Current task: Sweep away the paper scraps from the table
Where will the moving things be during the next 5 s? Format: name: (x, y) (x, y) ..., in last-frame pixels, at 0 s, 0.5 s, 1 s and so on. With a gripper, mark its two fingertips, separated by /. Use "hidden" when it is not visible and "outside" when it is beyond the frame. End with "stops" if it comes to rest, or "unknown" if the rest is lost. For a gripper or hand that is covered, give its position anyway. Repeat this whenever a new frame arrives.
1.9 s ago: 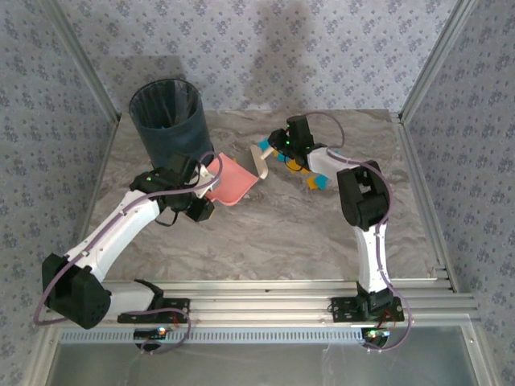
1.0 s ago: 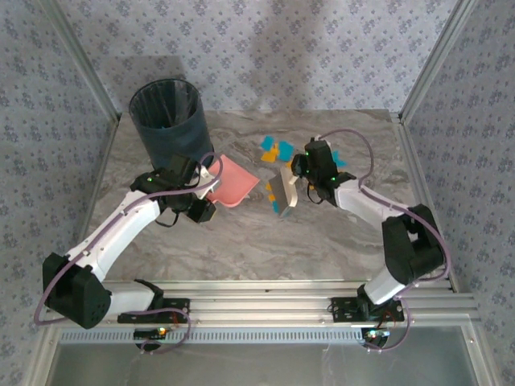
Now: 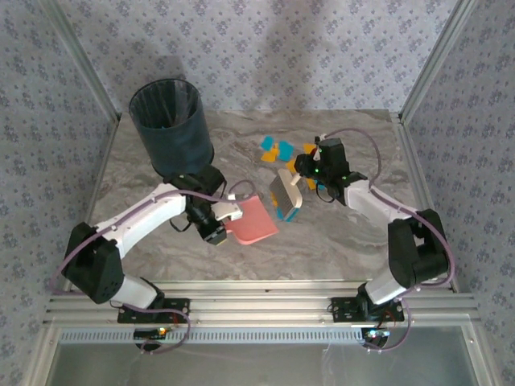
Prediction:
pink dustpan: (249, 221) (251, 223) (253, 223) (255, 221) (258, 220) (261, 218) (262, 217) stops
beige hand brush: (288, 192) (295, 195) (300, 193) (312, 197) (317, 201) (307, 199) (300, 201) (298, 201) stops
orange paper scrap: (280, 196) (285, 199) (288, 200) (290, 199) (291, 199) (289, 199) (281, 201) (277, 203) (275, 205) (272, 206) (270, 208)
orange paper scrap: (280, 203) (285, 206) (288, 207) (289, 207) (290, 207) (290, 207) (284, 210) (283, 214) (284, 218) (284, 221) (282, 222)
blue paper scrap: (287, 214) (292, 217) (294, 219) (294, 219) (294, 219) (292, 219) (287, 221) (282, 221) (277, 221) (273, 221) (270, 222)
robot's left gripper: (218, 235)/(221, 240) (220, 235)/(222, 240) (222, 230)/(224, 235) (224, 226)/(227, 231) (227, 225)/(230, 230) (230, 224)/(233, 229) (231, 224)/(234, 229) stops
robot's right gripper: (298, 160)/(304, 162) (305, 166)/(311, 168) (308, 164)/(314, 165) (318, 166)/(324, 167) (315, 172)/(322, 171) (301, 173)/(307, 172) (290, 175)/(297, 174) (286, 174)/(292, 173) (289, 171)/(296, 171) (294, 174)/(301, 174) (288, 175)/(294, 175)

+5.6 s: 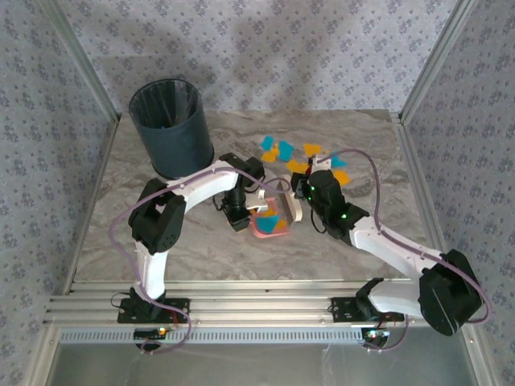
beige hand brush: (291, 199) (317, 192) (331, 183) (324, 182) (310, 190) (298, 197) (299, 198) (302, 197) (296, 199) (285, 199) (294, 199)
orange paper scrap: hidden hidden (310, 184) (303, 188) (286, 197) (273, 203) (270, 204) stops
blue paper scrap: hidden hidden (321, 183) (314, 186) (297, 195) (284, 203) (280, 206) stops
robot's right gripper: (297, 173)/(303, 173) (326, 166)/(333, 167) (331, 152)/(338, 152) (322, 154)/(329, 153) (300, 166)/(306, 163) (286, 178)/(292, 175) (291, 173)/(298, 171) (303, 172)/(309, 171) (289, 176)/(296, 175) (280, 177)/(286, 175) (279, 177)/(285, 175)

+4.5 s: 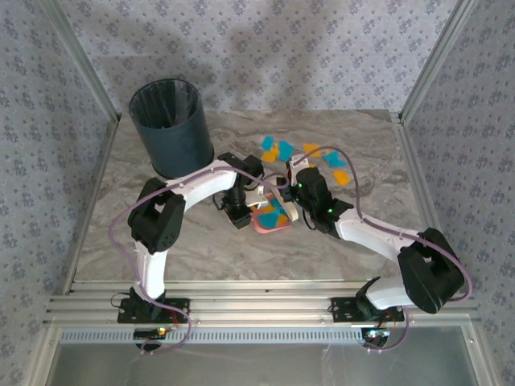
pink dustpan: (267, 214) (268, 213) (269, 212) (264, 192) (254, 158) (244, 125) (230, 104) (214, 91) (198, 83) (184, 80) (179, 77)
beige hand brush: (285, 199) (294, 199) (304, 200) (311, 201) (316, 203) (321, 205) (323, 207) stops
orange paper scrap: (267, 209) (266, 208) (265, 206) (257, 188) (245, 157) (232, 127) (218, 109) (202, 98) (187, 91) (173, 91) hidden
orange paper scrap: (280, 219) (281, 216) (282, 214) (275, 194) (263, 162) (250, 129) (235, 107) (218, 91) (207, 83) hidden hidden
blue paper scrap: (268, 220) (269, 218) (271, 216) (264, 196) (253, 164) (242, 131) (228, 109) (211, 95) (194, 86) (176, 85) (173, 86)
orange paper scrap: (269, 207) (268, 205) (267, 204) (260, 184) (247, 152) (234, 120) (220, 101) (204, 92) (194, 86) hidden hidden
blue paper scrap: (278, 207) (277, 205) (277, 203) (269, 182) (256, 148) (243, 114) (228, 94) (211, 83) (195, 76) (179, 76) hidden
robot's left gripper: (237, 222)/(240, 227) (237, 222)/(240, 227) (239, 225)/(242, 230) (246, 210)/(250, 214) (247, 181)/(251, 184) (231, 156)/(236, 157) (222, 133)/(226, 133) (211, 125)/(214, 123) (201, 114)/(203, 111) (191, 110)/(192, 105) (190, 106)/(189, 100)
robot's right gripper: (280, 177)/(286, 175) (279, 177)/(285, 175) (298, 175)/(305, 175) (324, 180)/(331, 181) (328, 182)/(335, 183) stops

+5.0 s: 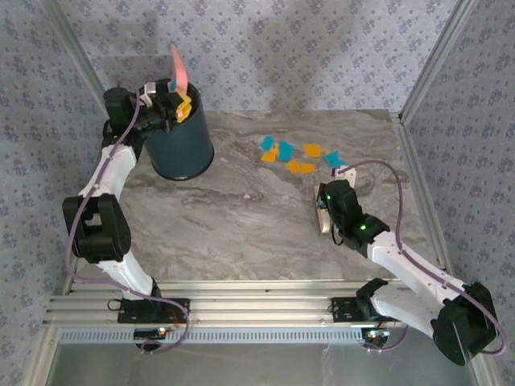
pink dustpan: (179, 77) (174, 72) (175, 73) (179, 75) (182, 75) (184, 77) (212, 106) (233, 154) (241, 172) (242, 176) (242, 177)
beige hand brush: (323, 209) (323, 209) (323, 209) (322, 209) (322, 210) (319, 209) (309, 201) (294, 170) (280, 144) (279, 142) (284, 148)
robot's left gripper: (190, 106)/(189, 100) (188, 98)/(185, 92) (191, 91)/(187, 85) (197, 96)/(193, 91) (197, 104)/(196, 98) (189, 108)/(193, 104) (204, 142)/(210, 142) (212, 183)/(218, 187) (214, 192)/(219, 197) (214, 196)/(218, 201) (214, 197)/(219, 202)
robot's right gripper: (326, 184)/(333, 185) (326, 184)/(333, 185) (326, 184)/(333, 185) (326, 185)/(333, 185) (325, 185)/(332, 186) (322, 184)/(329, 185) (316, 174)/(322, 175) (306, 143)/(312, 144) (297, 119)/(301, 122) (295, 117)/(298, 121) (306, 128)/(310, 132)

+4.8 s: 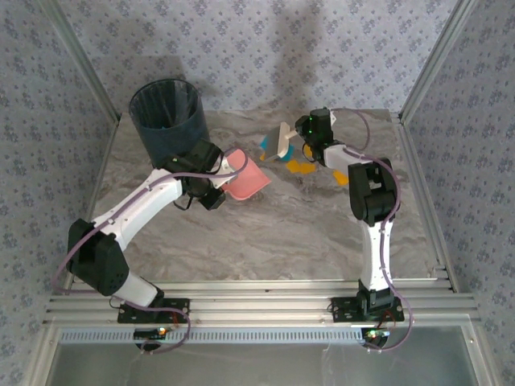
pink dustpan: (242, 177) (243, 178) (246, 184) (250, 196) (255, 209) (257, 218) (257, 225) stops
beige hand brush: (280, 142) (291, 158) (295, 177) (300, 192) (306, 203) (308, 198) (314, 199) (313, 205) (305, 206) (291, 204) (287, 205)
blue paper scrap: (267, 143) (277, 156) (281, 172) (286, 189) (293, 205) (293, 206) (293, 206) (293, 206) (290, 207) (276, 210) (274, 211)
orange paper scrap: (267, 157) (275, 170) (279, 186) (285, 204) (292, 220) (294, 222) (295, 222) (295, 222) (292, 223) (279, 225) (274, 226)
blue paper scrap: (285, 151) hidden (298, 171) (301, 179) (305, 189) hidden (303, 193) (303, 194) (301, 195) hidden hidden
orange paper scrap: (294, 166) hidden hidden hidden (319, 204) (320, 202) hidden hidden hidden hidden hidden
orange paper scrap: (307, 168) (307, 168) (308, 179) (315, 185) (322, 185) hidden hidden hidden (325, 187) stops
robot's left gripper: (214, 196)/(218, 201) (214, 198)/(219, 202) (216, 199)/(221, 204) (221, 212)/(225, 218) (225, 221)/(228, 227) (227, 229)/(230, 234) (227, 234)/(230, 239) stops
robot's right gripper: (301, 121)/(305, 125) (313, 135)/(317, 139) (318, 158)/(323, 162) (324, 178)/(329, 182) (325, 183)/(330, 186) (316, 168)/(322, 170) (312, 170)/(320, 170) (309, 175)/(316, 175) (299, 177)/(306, 176) (284, 179)/(291, 178) (281, 180)/(287, 178)

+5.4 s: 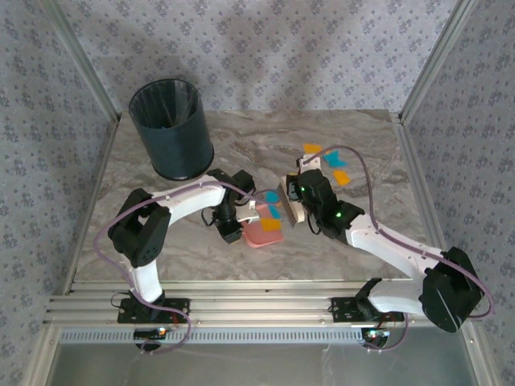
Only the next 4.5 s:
pink dustpan: (260, 226) (260, 226) (257, 225) (249, 231) (249, 232) (252, 228) (253, 225) stops
beige hand brush: (293, 199) (318, 197) (312, 190) (303, 183) (292, 183) (287, 190) (284, 200) (283, 205) (287, 202) (289, 199)
blue paper scrap: (274, 211) (274, 211) (270, 210) (270, 210) (268, 211) (261, 211) (255, 214) (251, 217) stops
orange paper scrap: (270, 224) (270, 224) (267, 222) (270, 222) (271, 223) (270, 222) (266, 224) (262, 226) (260, 227) (258, 229)
blue paper scrap: (274, 195) (277, 194) (277, 194) (277, 194) (275, 195) (269, 199) (264, 206) (261, 211) (263, 213) (265, 215)
robot's left gripper: (228, 236)/(231, 241) (228, 235)/(231, 240) (225, 236)/(229, 241) (218, 242)/(222, 246) (217, 245)/(221, 249) (221, 241)/(226, 246) (223, 237)/(228, 241) stops
robot's right gripper: (292, 174)/(299, 173) (319, 168)/(326, 168) (311, 164)/(318, 163) (299, 156)/(305, 155) (287, 158)/(293, 157) (276, 170)/(282, 167) (272, 178)/(277, 176) (274, 186)/(280, 183) (287, 180)/(294, 178) (281, 173)/(287, 172)

